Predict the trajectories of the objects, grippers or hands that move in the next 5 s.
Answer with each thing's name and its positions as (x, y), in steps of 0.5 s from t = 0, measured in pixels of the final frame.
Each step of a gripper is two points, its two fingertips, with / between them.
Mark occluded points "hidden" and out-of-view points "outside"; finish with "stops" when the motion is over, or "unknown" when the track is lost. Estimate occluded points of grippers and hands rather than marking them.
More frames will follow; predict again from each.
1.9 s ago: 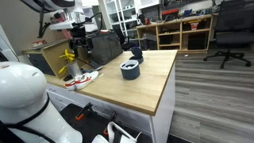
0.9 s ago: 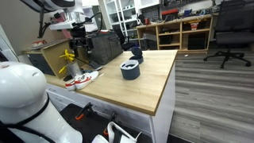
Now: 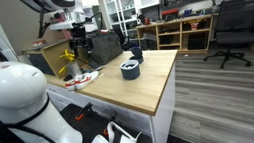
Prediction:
gripper: (89, 57)/(78, 57) (89, 57)/(78, 57) (89, 57)/(78, 57) (91, 56)/(80, 56) (102, 53)/(92, 52) (118, 50)/(108, 49) (131, 51)/(121, 52) (133, 53)/(123, 54) (132, 53)/(123, 54) (133, 53)/(123, 54) (133, 56)/(123, 57)

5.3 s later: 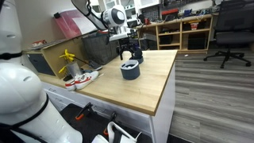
small white bottle: (129, 68) (129, 68) (129, 68) (129, 68) (129, 68) (129, 68) (129, 68) (128, 65) (124, 58) (113, 60) (105, 68)
gripper: (133, 59)/(122, 60) (134, 62)/(123, 63) (132, 65)/(123, 66) (134, 66)/(125, 68) (135, 68)/(126, 70) (135, 69)/(128, 70) (133, 71)/(130, 71) (132, 66)/(128, 66) (127, 56)/(123, 57) (115, 60)/(112, 60) (107, 68)/(104, 68)

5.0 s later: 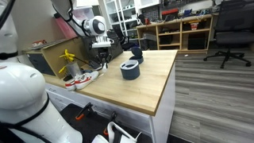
small white bottle: (105, 68) (105, 76) (106, 81) (105, 82) (104, 83) stops
gripper: (107, 68)/(104, 68) (107, 76)/(104, 77) (109, 82)/(105, 82) (111, 79)/(103, 80) (114, 69)/(103, 70) (120, 61)/(109, 62) (126, 57)/(115, 58) (129, 57)/(118, 57) (131, 60)/(120, 60) (133, 63)/(122, 63) (133, 65)/(122, 65)

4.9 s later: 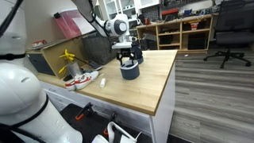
gripper: (133, 65)/(122, 65) (133, 65)/(123, 65) (134, 65)/(124, 65) (135, 68)/(124, 68) (135, 68)/(126, 68) (134, 68)/(132, 68) (132, 68)/(131, 68) (134, 69)/(127, 69) (135, 70)/(128, 71) (132, 74)/(131, 74) (131, 71)/(131, 71)

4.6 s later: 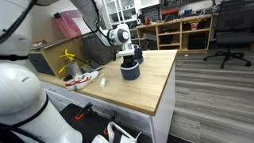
gripper: (131, 74)/(131, 74) (131, 70)/(131, 70) (130, 62)/(130, 62) (129, 64)/(128, 64) (128, 67)/(128, 67) (130, 67)/(129, 67) (130, 66)/(127, 66) (134, 65)/(125, 65) (134, 68)/(124, 68) stops

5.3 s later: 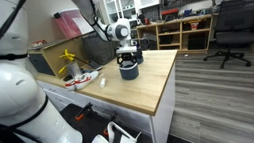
gripper: (133, 68)/(123, 69) (135, 68)/(124, 70) (135, 68)/(125, 70) (130, 69)/(124, 70) (126, 71)/(126, 71) (128, 68)/(128, 68) (127, 63)/(127, 63) (124, 55)/(120, 55) (123, 46)/(114, 48) stops

